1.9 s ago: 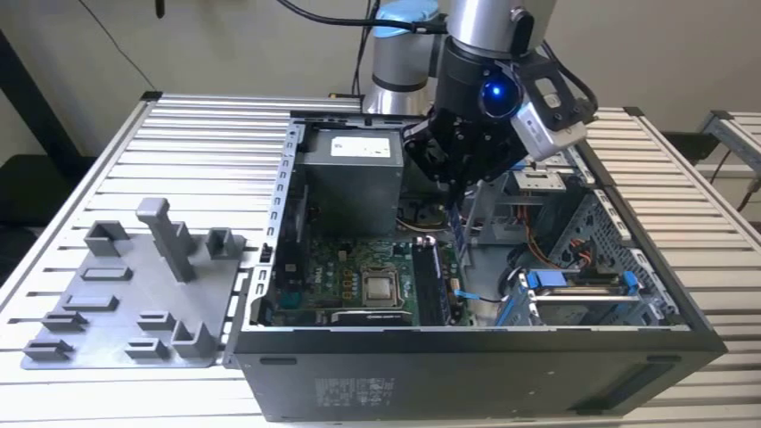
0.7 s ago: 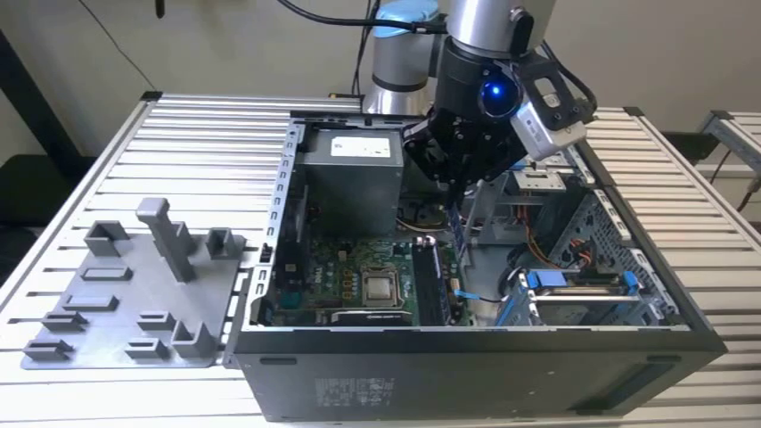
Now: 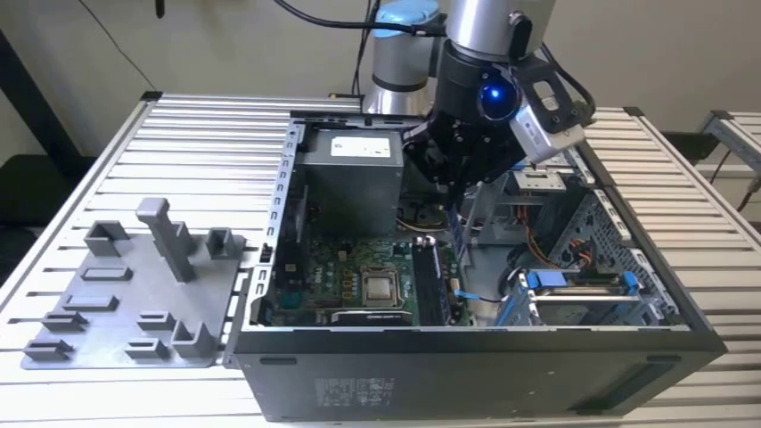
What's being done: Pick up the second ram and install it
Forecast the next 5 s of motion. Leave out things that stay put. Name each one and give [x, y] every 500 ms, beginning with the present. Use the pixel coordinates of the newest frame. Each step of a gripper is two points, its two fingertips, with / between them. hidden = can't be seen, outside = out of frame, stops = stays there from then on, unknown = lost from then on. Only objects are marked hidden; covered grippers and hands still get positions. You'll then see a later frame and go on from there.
RAM stick: [455, 229] [455, 232] [454, 235] [454, 235] [453, 238] [453, 241] [451, 245] [449, 249] [447, 253] [444, 257] [441, 261]
gripper: [461, 185]/[457, 185] [460, 188]/[456, 188] [459, 189]/[456, 189] [459, 190]/[456, 190] [459, 191]/[455, 191] [458, 195]/[455, 195] [457, 199]/[454, 199] [456, 204]/[453, 204] [455, 208]/[452, 209] [453, 214]/[450, 214] [450, 219]/[447, 219]

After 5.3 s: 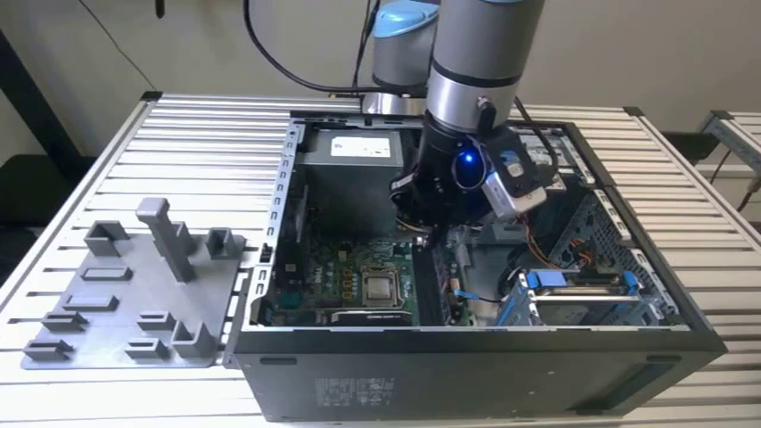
RAM stick: [439, 263] [435, 266] [431, 268] [427, 271] [425, 273] stops
gripper: [448, 221]/[445, 222] [444, 226]/[441, 226] [440, 230]/[437, 231] [436, 235]/[432, 235] [433, 238]/[430, 238] stops

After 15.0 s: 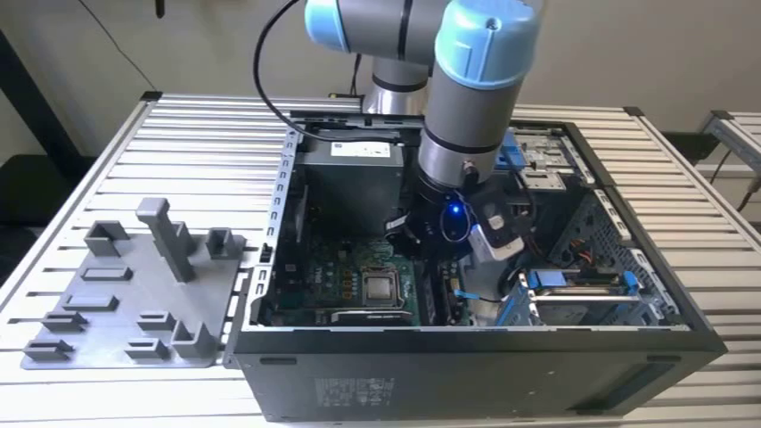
gripper: [439, 252]/[436, 253] [439, 254]/[436, 254] [439, 254]/[436, 254] [439, 254]/[435, 254] [446, 254]/[428, 255] [447, 251]/[429, 252] [449, 241]/[430, 242] [451, 233]/[432, 234] [452, 232]/[432, 233] [446, 232]/[438, 233] [442, 232]/[442, 232]

